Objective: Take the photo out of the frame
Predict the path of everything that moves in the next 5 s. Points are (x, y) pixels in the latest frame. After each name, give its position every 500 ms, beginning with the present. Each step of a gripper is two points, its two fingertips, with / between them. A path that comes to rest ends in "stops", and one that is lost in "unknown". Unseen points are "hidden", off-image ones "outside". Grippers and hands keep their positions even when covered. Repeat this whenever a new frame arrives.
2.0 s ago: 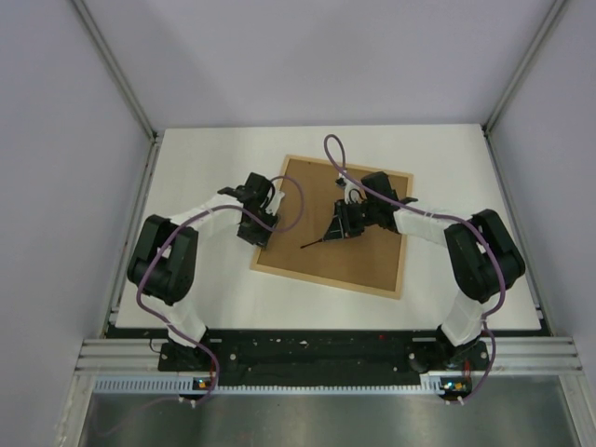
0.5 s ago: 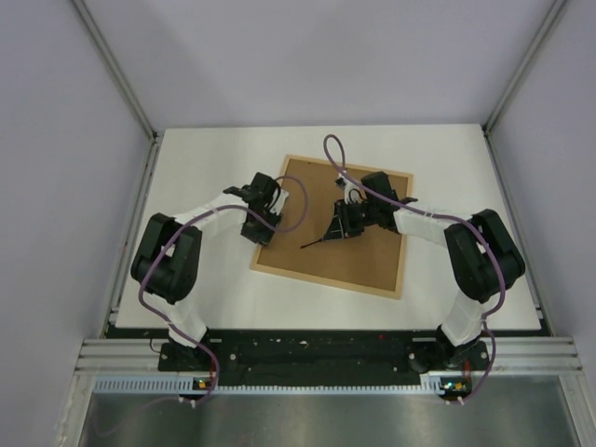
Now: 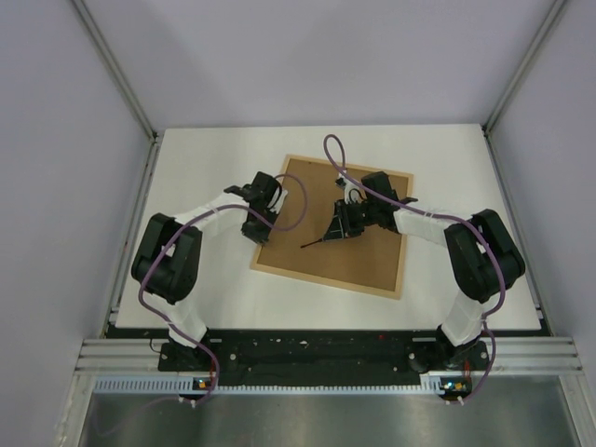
red-handled screwdriver: (325, 238) (325, 238) (325, 238) (322, 224) (319, 210) (315, 207) (312, 211) (311, 213) (310, 213) (307, 212) (304, 209)
robot's left gripper: (260, 242)/(260, 243) (260, 241)/(260, 241) (245, 224)/(265, 230) (262, 215)/(276, 217) (269, 225)/(276, 225) (272, 229)/(279, 227) (272, 222)/(278, 221) stops
robot's right gripper: (325, 238)/(328, 238) (325, 237)/(328, 236) (325, 237)/(328, 236) (330, 209)/(333, 210) (323, 202)/(325, 203) (308, 211)/(310, 212) (309, 212)/(312, 214) (312, 213)/(315, 215) (310, 213)/(312, 215) (308, 213)/(310, 215) (305, 210)/(306, 212)

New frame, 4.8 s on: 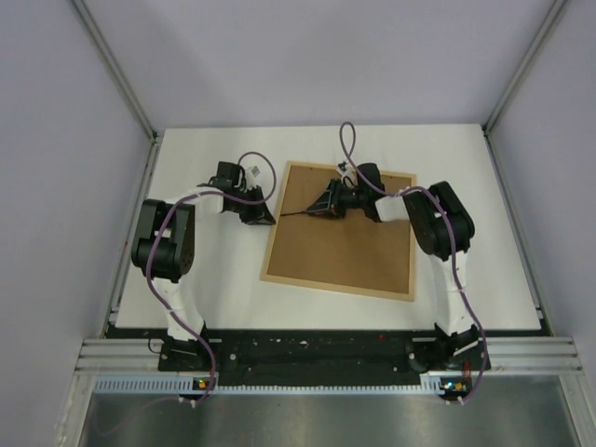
red-handled screwdriver: (306, 211) (299, 206) (293, 201) (297, 200) (329, 210) (342, 222) stops
robot's left gripper: (274, 222)/(276, 222) (273, 222)/(275, 221) (271, 221)/(272, 221) (272, 221)/(273, 221) (270, 195)/(281, 194) (272, 212)/(288, 215) (274, 214)/(282, 215) (275, 214)/(280, 215) (273, 219)/(277, 218) (272, 206)/(283, 202) (274, 214)/(290, 214)
robot's right gripper: (306, 212)/(308, 214) (301, 206)/(303, 208) (285, 198)/(289, 199) (285, 203)/(289, 203) (332, 204)/(336, 204) (342, 220)/(345, 220) stops

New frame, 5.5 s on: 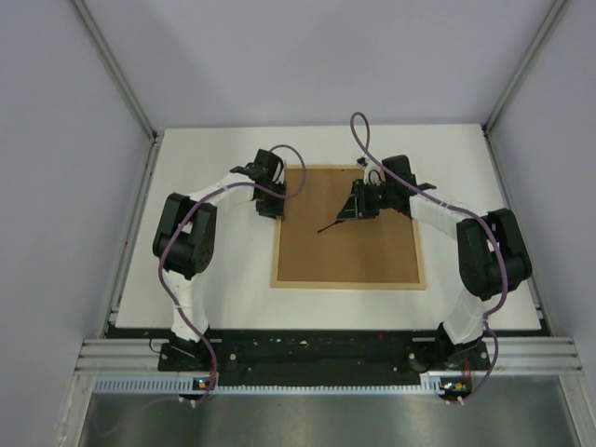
red-handled screwdriver: (339, 222) (339, 222) (339, 222) (339, 222) (337, 218) (330, 197) (320, 183) (316, 180) stops
robot's left gripper: (276, 217)/(283, 218) (276, 217)/(283, 217) (276, 218)/(286, 220) (277, 218)/(283, 218) (277, 220)/(282, 219) (277, 209)/(283, 205) (273, 190)/(281, 187) (273, 196)/(282, 193) stops
robot's right gripper: (338, 217)/(341, 217) (338, 217)/(341, 217) (338, 217)/(341, 217) (338, 217)/(341, 217) (338, 217)/(342, 217) (330, 196)/(333, 197) (319, 175)/(322, 176) (315, 177)/(317, 179) (313, 176)/(315, 178) (312, 179)/(314, 182) (313, 183)/(315, 185)

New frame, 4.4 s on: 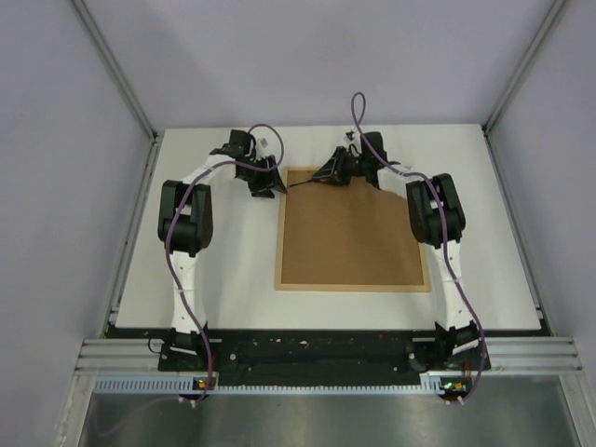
red-handled screwdriver: (313, 181) (314, 181) (315, 182) (316, 182) (314, 183) (313, 183) (311, 183) (314, 179) (331, 170) (348, 160) (358, 160)
robot's left gripper: (274, 196)/(286, 191) (276, 196)/(284, 193) (277, 196)/(283, 194) (278, 197)/(283, 195) (279, 196)/(283, 195) (279, 196)/(284, 195) (279, 196)/(282, 195) (278, 195)/(280, 194) (272, 192)/(274, 191) (273, 194)/(282, 192) (270, 185)/(292, 183)
robot's right gripper: (312, 179)/(314, 181) (312, 183)/(314, 185) (316, 182)/(318, 185) (314, 182)/(316, 184) (313, 182)/(316, 185) (312, 182)/(314, 185) (308, 182)/(310, 185) (306, 183)/(308, 186) (285, 188)/(289, 191) (302, 186)/(306, 188) (353, 185)/(355, 186)

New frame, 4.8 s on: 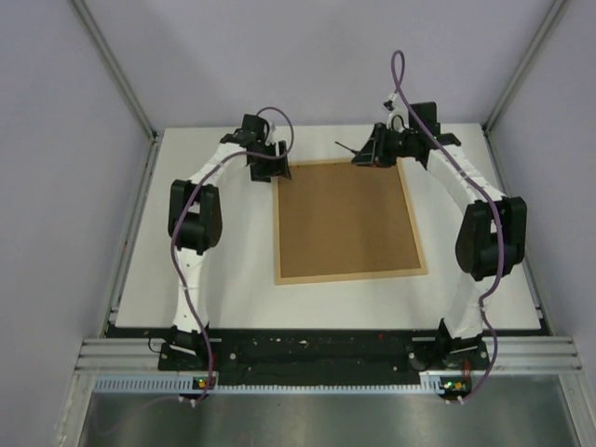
wooden picture frame with brown backing: (345, 219) (345, 219) (345, 219) (345, 219) (345, 218) (349, 221) (357, 228) stops
red-handled screwdriver: (359, 154) (355, 172) (352, 183) stops
robot's left gripper: (270, 181)/(290, 178) (271, 187)/(288, 187) (273, 184)/(285, 184) (274, 183)/(283, 183) (275, 182)/(280, 182) (278, 185)/(283, 184) (285, 191)/(285, 191) (276, 178)/(295, 171) (279, 190)/(297, 190) (281, 189)/(292, 189) (286, 189)/(290, 189)
robot's right gripper: (351, 164)/(354, 165) (350, 194)/(353, 195) stops

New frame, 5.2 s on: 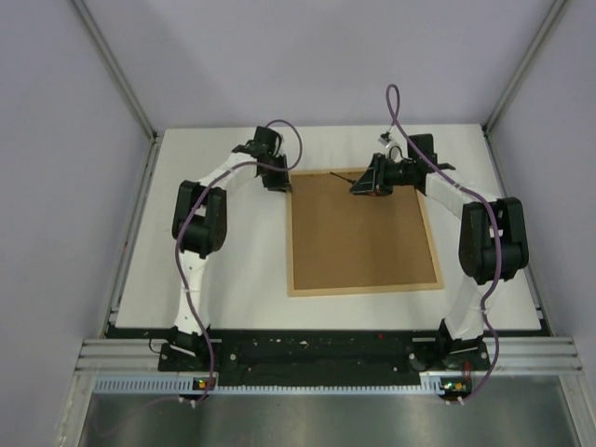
wooden picture frame with brown backing: (359, 230) (358, 231) (358, 231) (358, 231) (358, 231) (358, 231) (353, 230) (345, 229) (336, 228) (331, 234) (338, 242)
red-handled screwdriver: (354, 183) (358, 179) (364, 174) (372, 173) (387, 173) (401, 173) (407, 177) (405, 184) (403, 191) (401, 194) (396, 204)
robot's left gripper: (285, 190)/(289, 189) (282, 187)/(287, 184) (274, 185)/(296, 184) (276, 157)/(298, 171) (288, 166)/(303, 183) (297, 173)/(302, 181) (293, 172)/(298, 181) (283, 165)/(291, 176) (271, 176)/(273, 178) (248, 196)/(248, 196) (252, 210)/(252, 210)
robot's right gripper: (351, 191)/(353, 192) (353, 190)/(356, 191) (361, 183)/(363, 184) (364, 184)/(367, 184) (366, 186)/(369, 186) (394, 180)/(397, 180) (401, 183)/(404, 183) (401, 183)/(404, 183) (401, 188)/(403, 189) (396, 204)/(399, 205) (387, 211)/(390, 213)

